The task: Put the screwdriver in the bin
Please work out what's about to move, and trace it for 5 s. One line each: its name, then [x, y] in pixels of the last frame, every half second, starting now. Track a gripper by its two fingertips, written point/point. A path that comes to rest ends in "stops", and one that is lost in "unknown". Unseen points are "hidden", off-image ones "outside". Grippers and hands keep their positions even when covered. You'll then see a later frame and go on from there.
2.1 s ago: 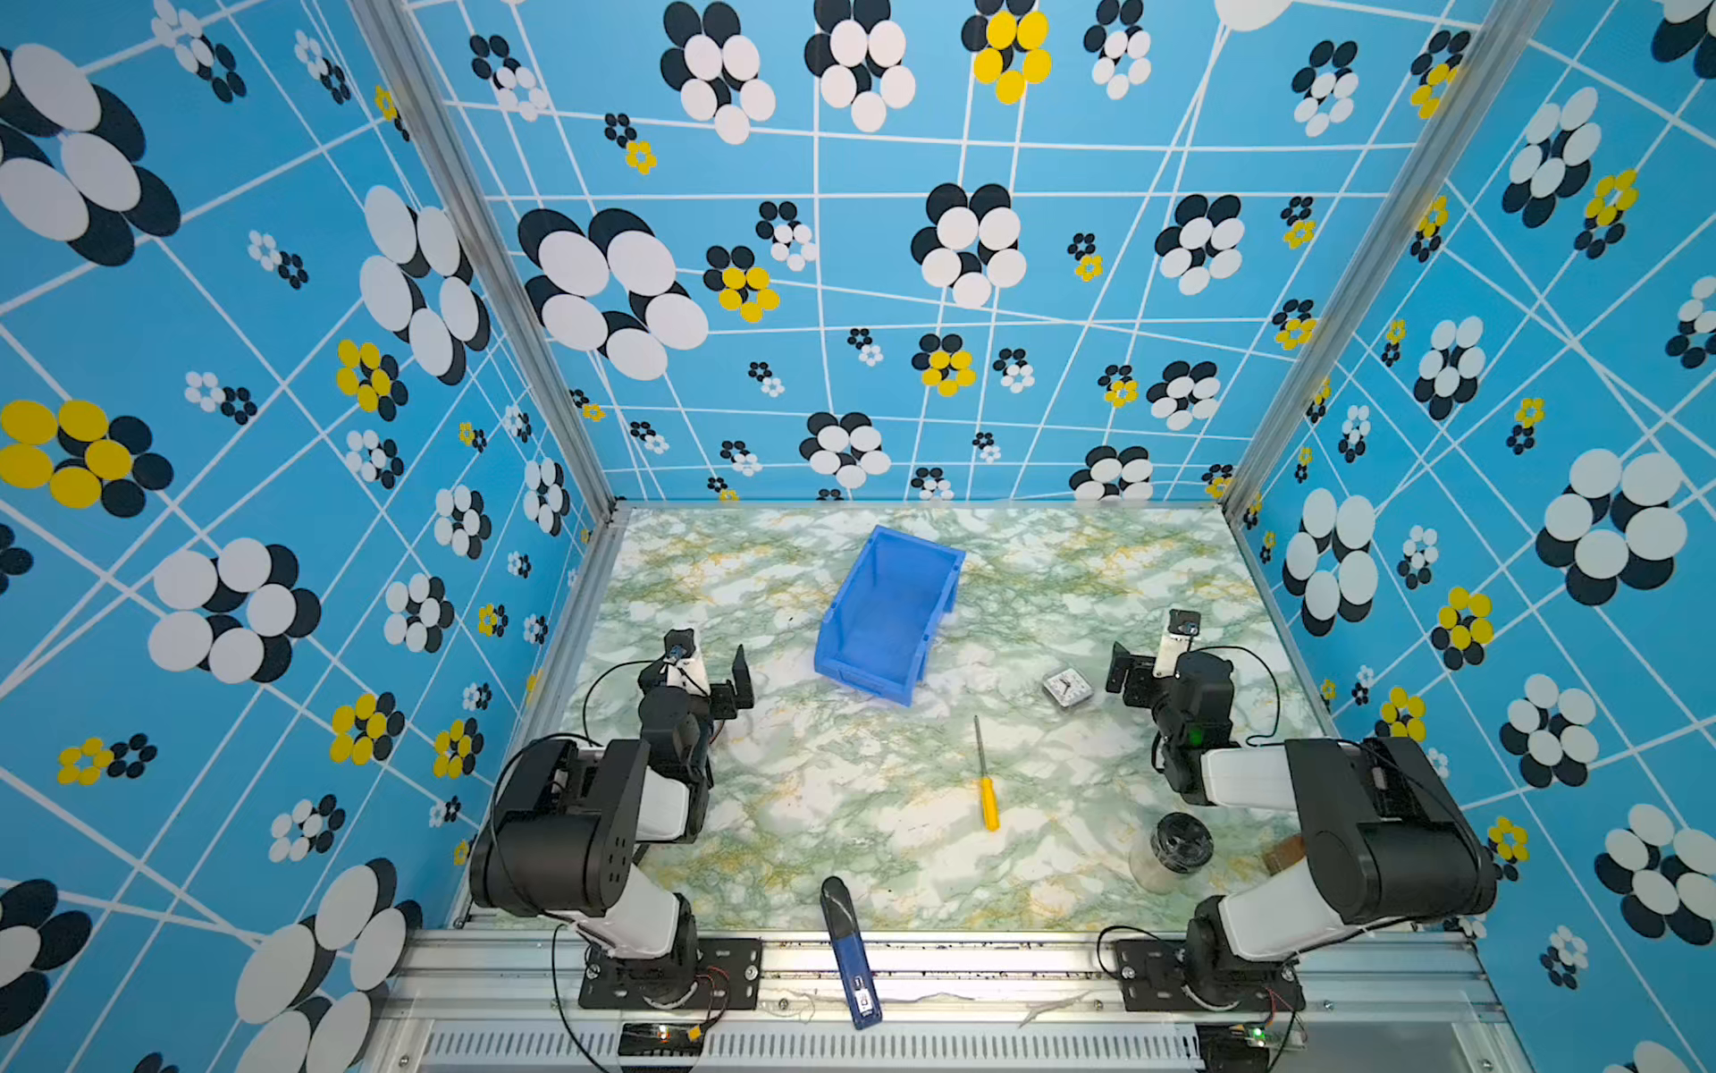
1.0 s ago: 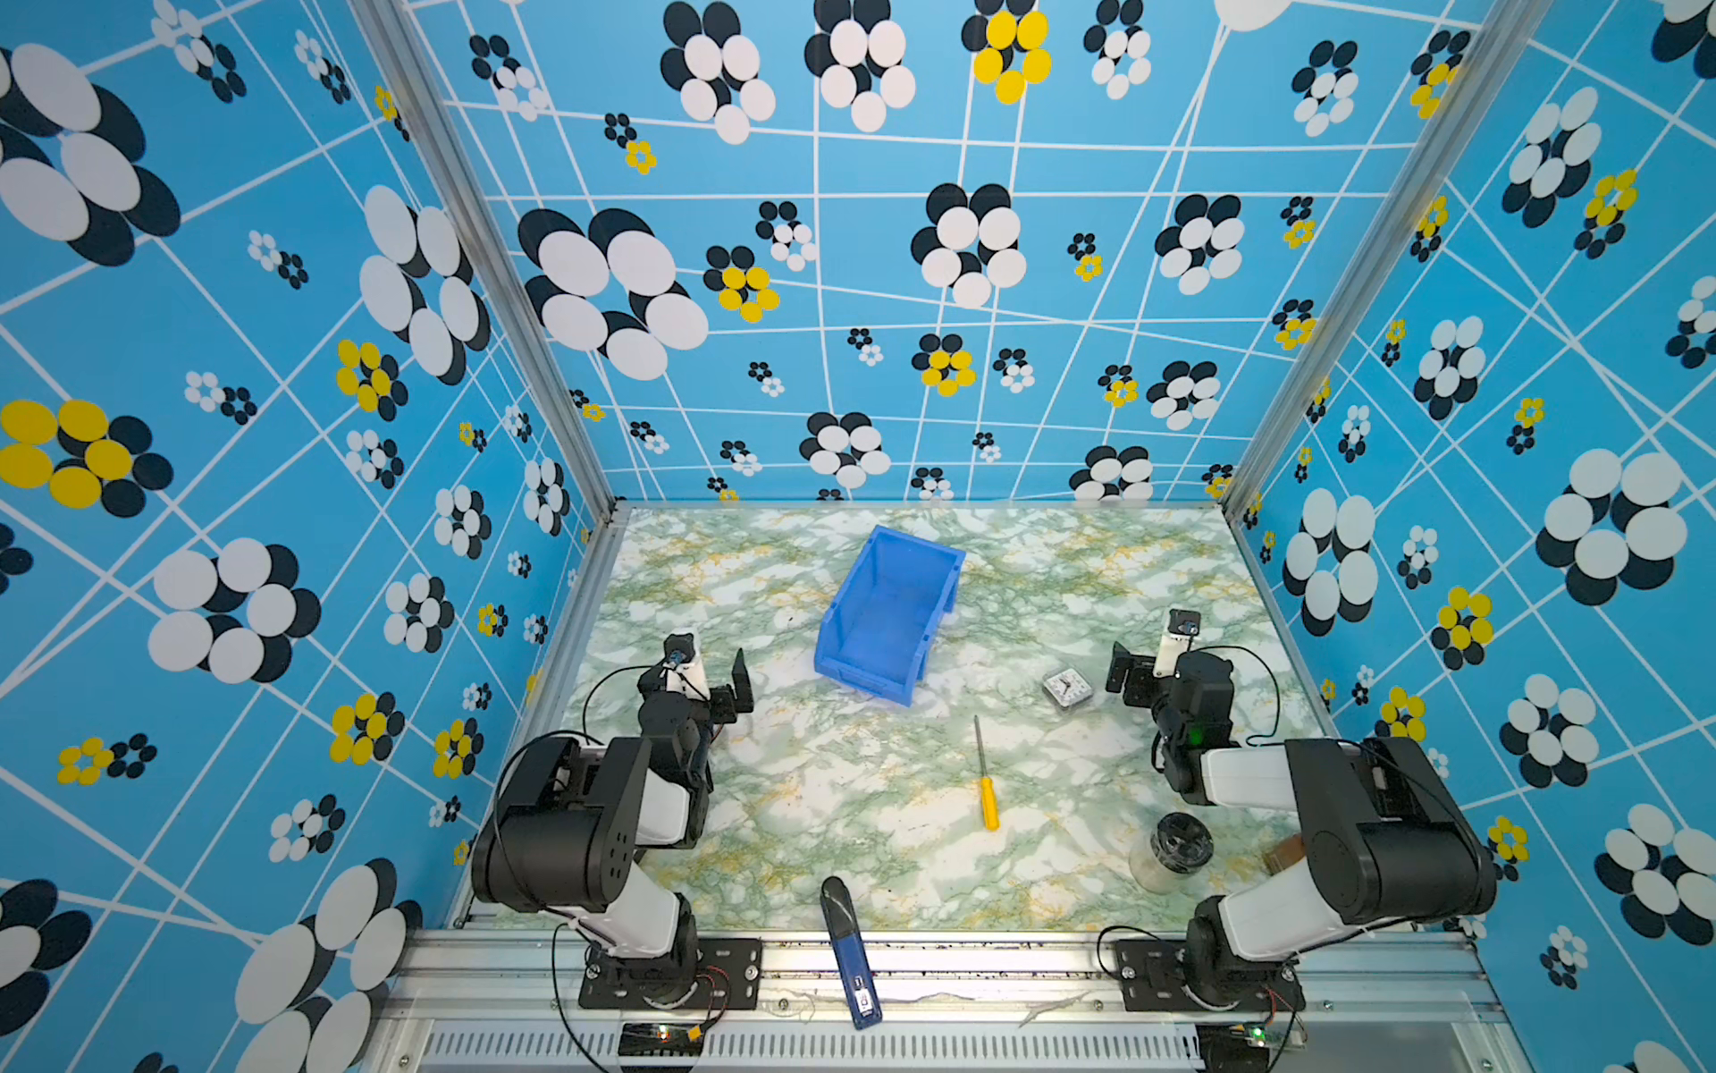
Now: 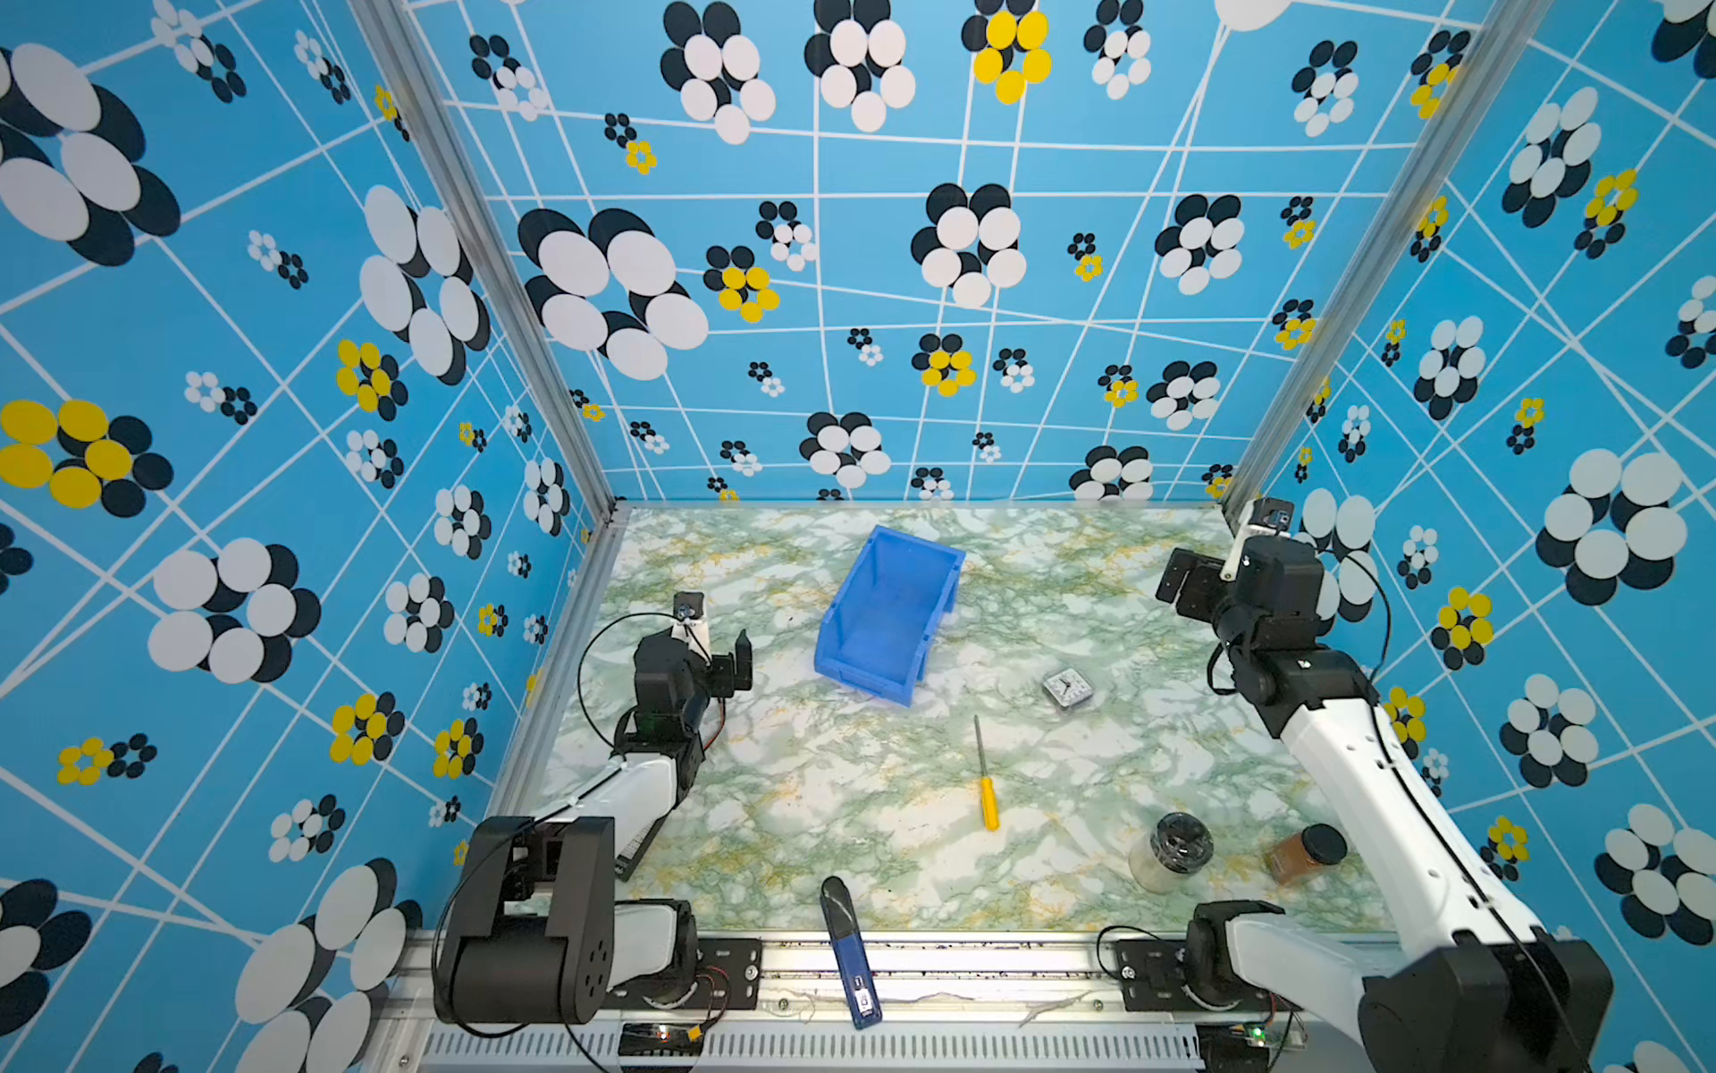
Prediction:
left gripper: [748, 684]/[745, 633] [740, 694]/[751, 639] [747, 695]/[766, 641] [753, 682]/[767, 629] stops
right gripper: [1158, 598]/[1177, 550] [1068, 725]/[1070, 673] [1011, 811]/[1003, 760] [983, 818]/[977, 772] [979, 823]/[976, 783] [977, 817]/[974, 793] [982, 814]/[978, 795] [991, 811]/[986, 791] [978, 773]/[972, 750] [932, 701]/[928, 678] [892, 650]/[890, 629]

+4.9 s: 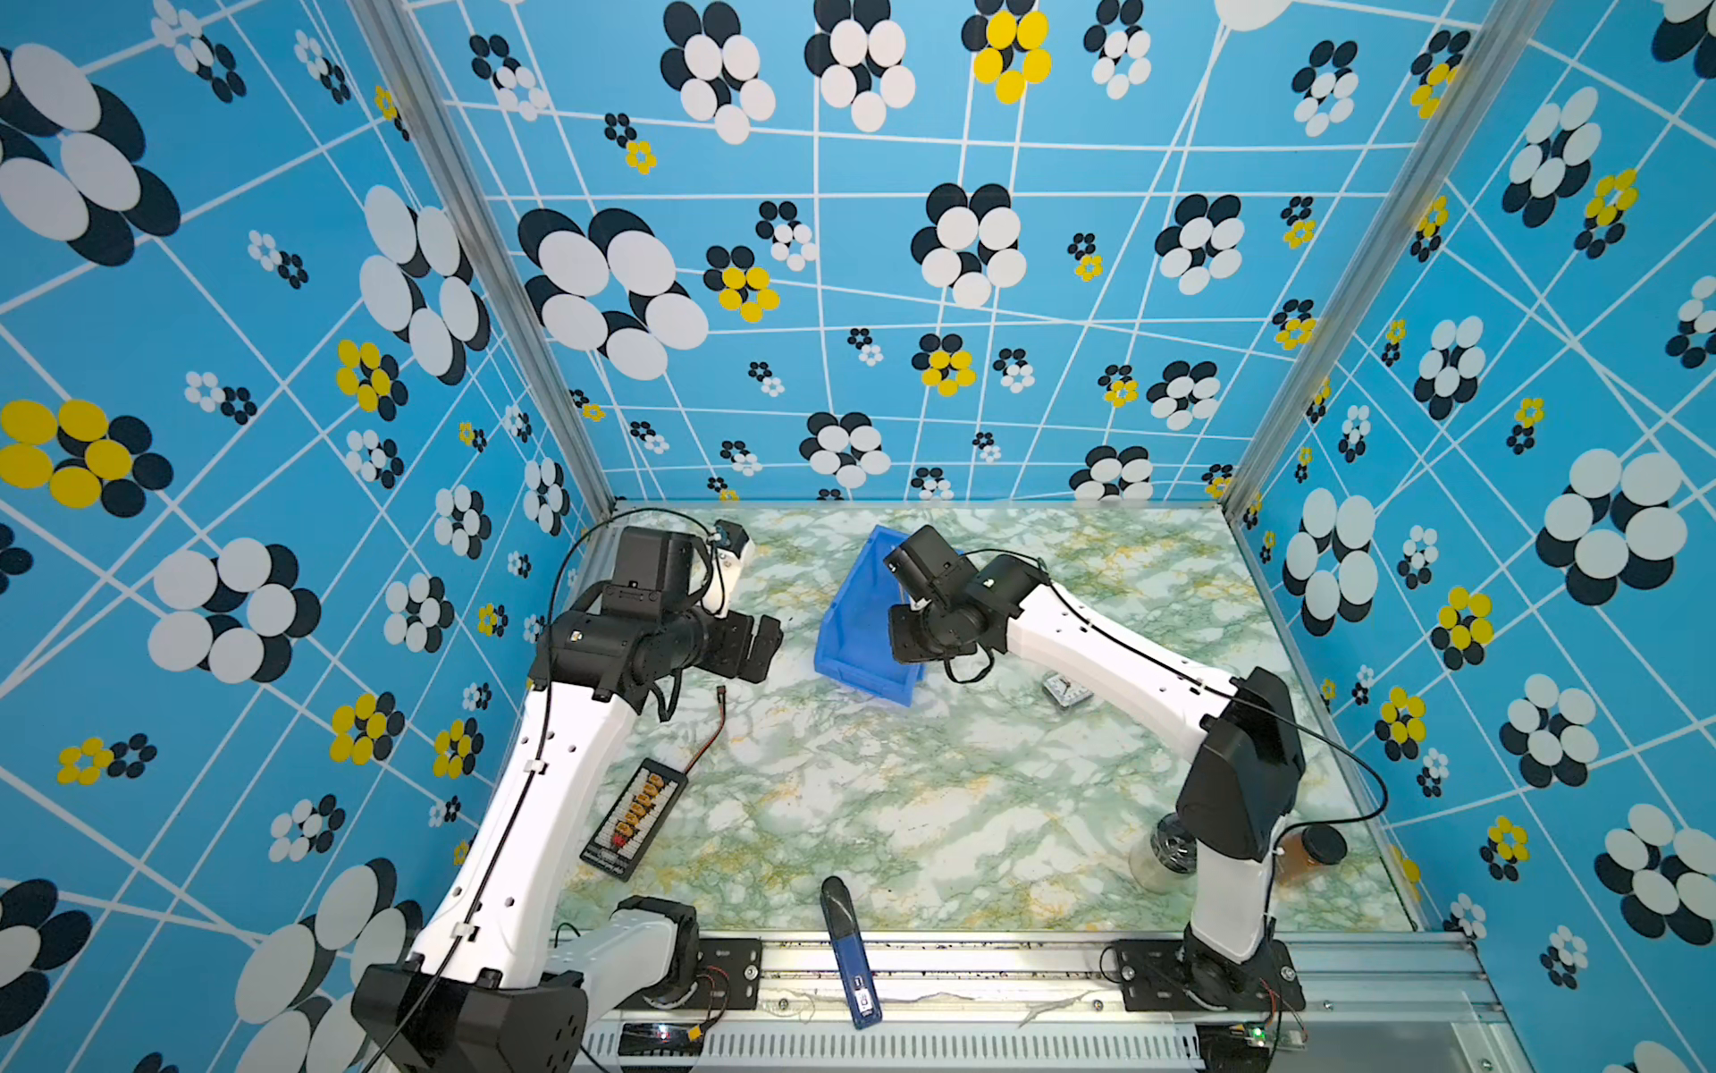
left gripper: [764, 679]/[778, 622] [764, 673]/[778, 620] [766, 673]/[779, 620] [767, 673]/[780, 620] [767, 673]/[780, 620] [767, 674]/[780, 620] [765, 678]/[776, 624] [741, 679]/[741, 625] [739, 681]/[732, 632] [740, 677]/[732, 631] [749, 702]/[739, 651]
right gripper: [898, 655]/[896, 633] [874, 638]/[874, 617] [865, 638]/[865, 619] [858, 641]/[858, 622] [856, 645]/[856, 613] [859, 645]/[859, 602] [921, 619]/[914, 572] [1038, 638]/[1045, 590] [1101, 637]/[1117, 591] [1105, 626]/[1121, 581] [1109, 644]/[1121, 598]

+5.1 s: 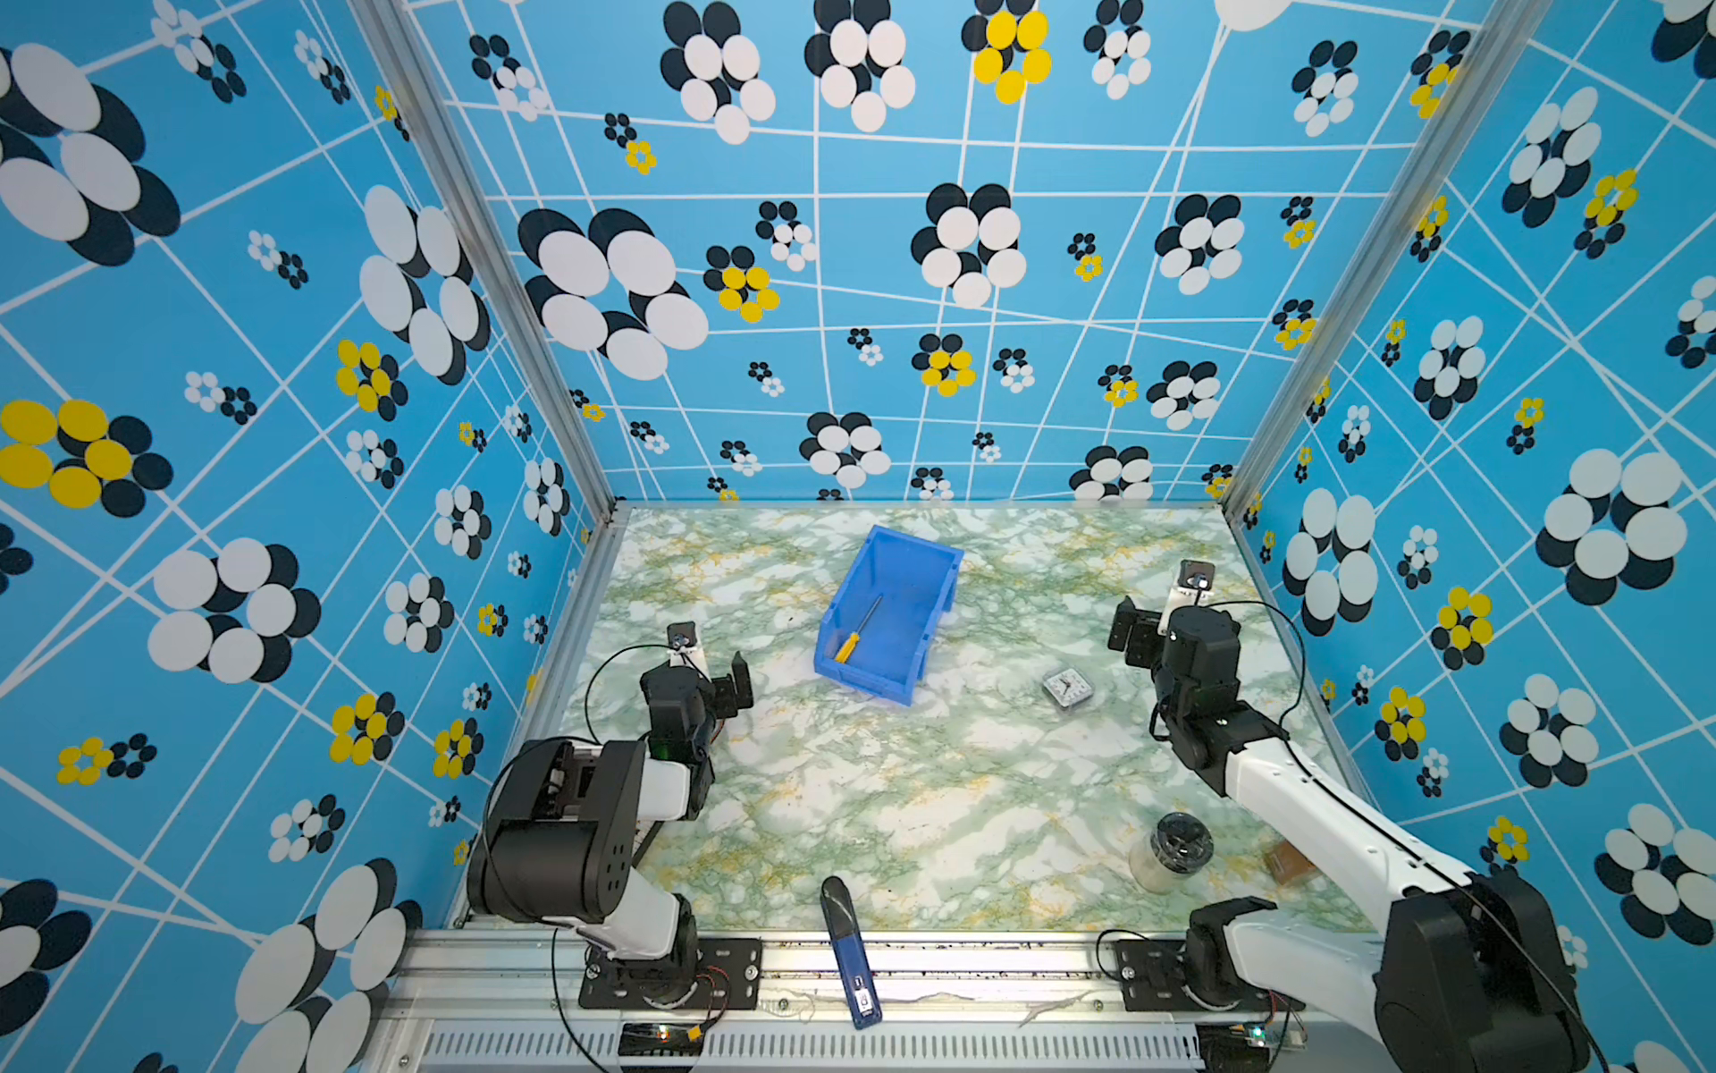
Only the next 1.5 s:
right gripper: [1110, 646]/[1121, 601] [1115, 696]/[1126, 654] stops

